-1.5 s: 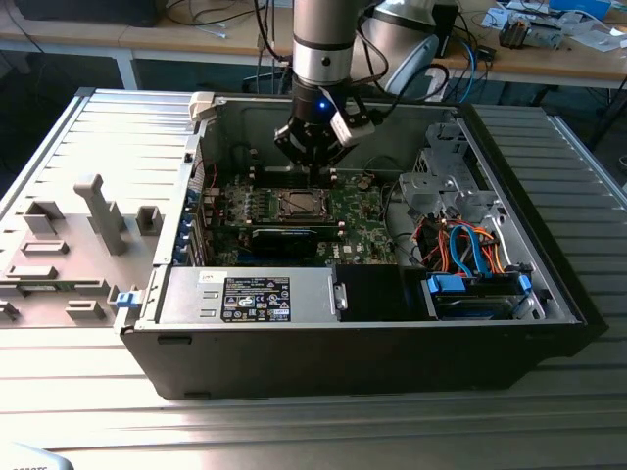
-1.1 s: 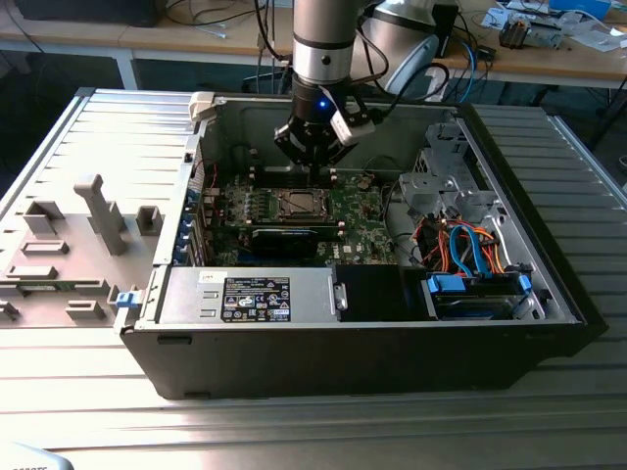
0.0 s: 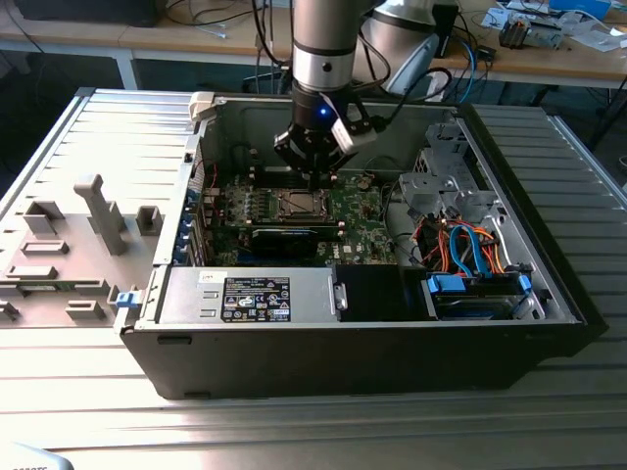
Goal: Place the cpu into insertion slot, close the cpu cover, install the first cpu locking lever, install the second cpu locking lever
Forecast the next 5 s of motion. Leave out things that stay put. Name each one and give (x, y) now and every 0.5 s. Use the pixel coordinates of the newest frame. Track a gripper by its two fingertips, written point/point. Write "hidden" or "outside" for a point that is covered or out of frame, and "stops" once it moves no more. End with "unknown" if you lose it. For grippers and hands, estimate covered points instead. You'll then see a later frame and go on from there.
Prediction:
metal cpu locking lever: (302, 208) (302, 208) (302, 208) (301, 210) (300, 215) (299, 217) stops
gripper: (314, 191)/(314, 191) (315, 200)/(314, 200) (314, 203)/(314, 203) (306, 208)/(305, 208) (294, 212)/(294, 212) (285, 217)/(285, 217) (281, 220)/(280, 220) (279, 220)/(279, 220) stops

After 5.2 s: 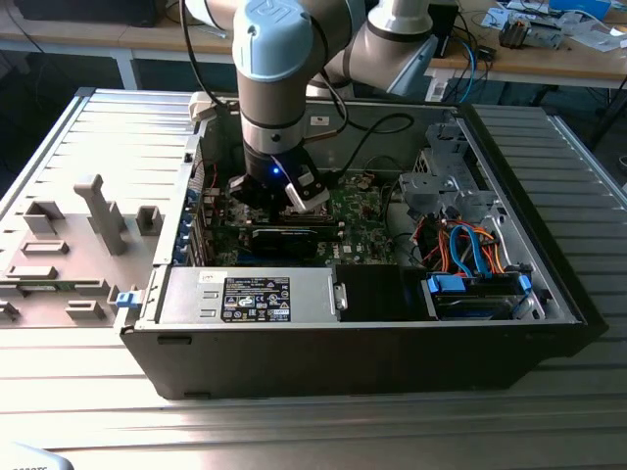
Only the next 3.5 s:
gripper: (275, 219)/(274, 219) (274, 221)/(274, 221) (276, 221)/(276, 221) (285, 219)/(285, 219) (287, 214)/(287, 214) (292, 211)/(291, 211) (300, 209)/(300, 209) (304, 201)/(303, 201)

